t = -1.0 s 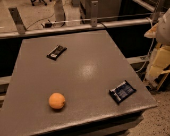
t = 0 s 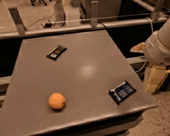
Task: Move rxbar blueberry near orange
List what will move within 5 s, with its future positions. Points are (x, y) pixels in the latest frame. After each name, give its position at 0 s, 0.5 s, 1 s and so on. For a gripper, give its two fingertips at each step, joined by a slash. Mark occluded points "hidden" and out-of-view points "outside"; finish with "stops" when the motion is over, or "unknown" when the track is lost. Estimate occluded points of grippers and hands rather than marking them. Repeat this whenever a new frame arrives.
dark blue snack bar: (122, 92) (122, 92) (122, 92) (122, 92) (124, 94) (124, 94) (119, 88) (109, 80) (97, 79) (90, 86) (86, 94)
robot gripper with yellow fingers: (130, 50)/(148, 93) (121, 62)/(145, 101) (116, 69)/(144, 105) (113, 74)/(141, 107) (117, 81)/(135, 105) (119, 85)/(130, 100) (115, 80)/(125, 95) (106, 72)/(115, 87) (95, 70)/(102, 86) (88, 78)/(94, 93) (84, 85)/(90, 101)

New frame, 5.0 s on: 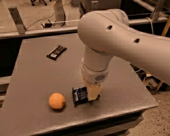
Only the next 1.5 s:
robot gripper with yellow fingers: (84, 85)/(90, 101) (83, 85)/(89, 101) (82, 84)/(90, 104) (86, 65)/(105, 104)

